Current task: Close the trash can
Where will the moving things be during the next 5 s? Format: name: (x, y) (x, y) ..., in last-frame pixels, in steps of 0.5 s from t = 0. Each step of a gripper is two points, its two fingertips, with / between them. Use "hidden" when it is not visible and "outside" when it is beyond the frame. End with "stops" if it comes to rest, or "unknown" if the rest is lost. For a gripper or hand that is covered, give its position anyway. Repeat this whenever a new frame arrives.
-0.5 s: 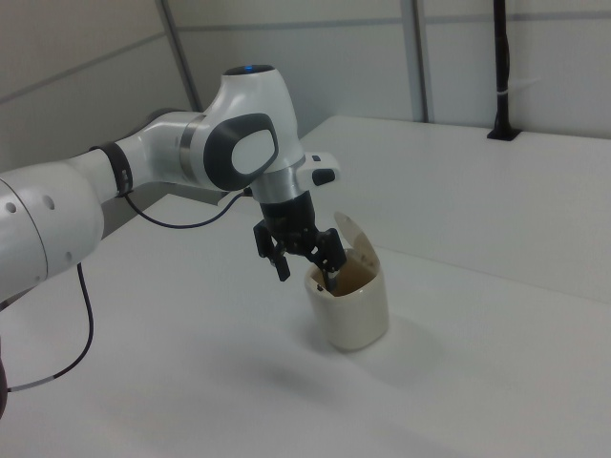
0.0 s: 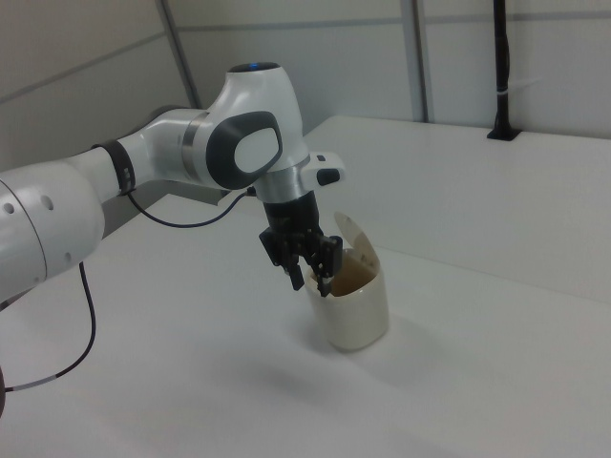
cream trash can lid: (357, 241) (357, 241) (357, 241) (357, 241) (357, 241) (352, 246) (346, 256) (343, 270) stops
gripper: (328, 294)/(301, 288) (314, 293)/(312, 293) (318, 270)/(317, 270) (338, 209)/(338, 209) (355, 208)/(354, 208) (353, 217)/(352, 217) (337, 254)/(337, 254) (328, 279)/(328, 279) (329, 283)/(328, 283) (328, 284)/(328, 284) (325, 265)/(324, 265)

